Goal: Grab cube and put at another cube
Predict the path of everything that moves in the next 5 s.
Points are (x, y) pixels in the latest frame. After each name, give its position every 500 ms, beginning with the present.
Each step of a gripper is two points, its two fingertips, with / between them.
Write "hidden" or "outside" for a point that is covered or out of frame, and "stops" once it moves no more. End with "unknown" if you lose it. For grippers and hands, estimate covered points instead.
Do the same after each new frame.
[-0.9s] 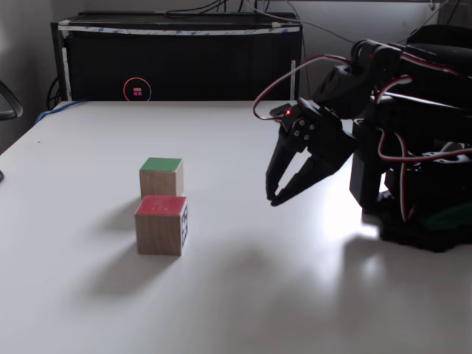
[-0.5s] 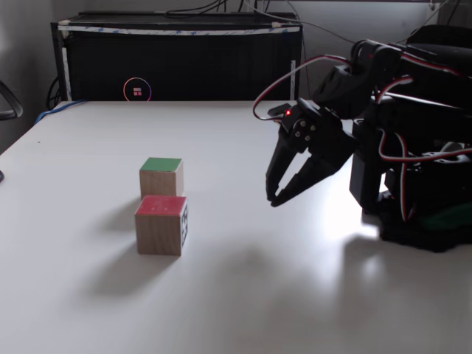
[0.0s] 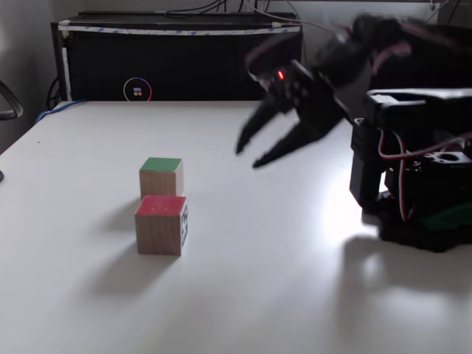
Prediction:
gripper: (255, 173)/(245, 165) (211, 159)/(164, 147) (196, 162)/(142, 151) (184, 177)/(132, 168) (182, 183)/(137, 176) (184, 180)/(154, 174) (184, 162)/(150, 151) (188, 178)/(150, 169) (182, 183)/(142, 175) (188, 184)/(129, 174) (246, 105)/(210, 62)

